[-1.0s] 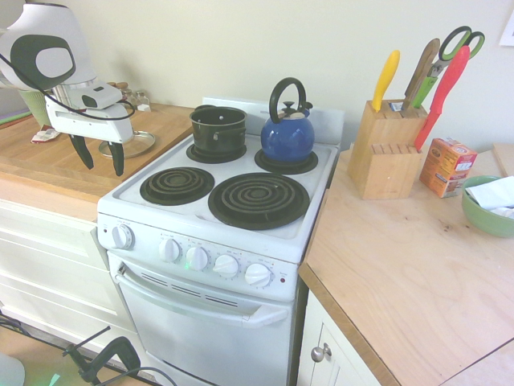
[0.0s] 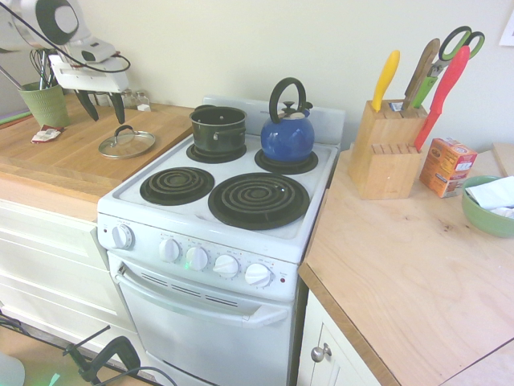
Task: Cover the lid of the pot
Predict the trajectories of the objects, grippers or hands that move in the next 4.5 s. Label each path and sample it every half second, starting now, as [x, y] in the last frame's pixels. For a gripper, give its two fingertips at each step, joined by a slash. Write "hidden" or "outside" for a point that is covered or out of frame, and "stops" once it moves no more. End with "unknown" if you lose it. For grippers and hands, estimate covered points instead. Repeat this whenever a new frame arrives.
glass pot lid: [127, 143] [127, 143] [127, 143] [127, 142] [126, 132] [127, 121] [160, 94] [195, 95] [209, 102] [215, 108]
gripper: [121, 120]/[98, 117] [137, 134]/[116, 131] [143, 134]/[122, 131] [137, 133]/[126, 132] [131, 133]/[129, 132] [124, 109]/[124, 109] [157, 82]/[157, 82] [194, 82]/[194, 82] [211, 91]/[211, 91] [217, 96]/[217, 96]

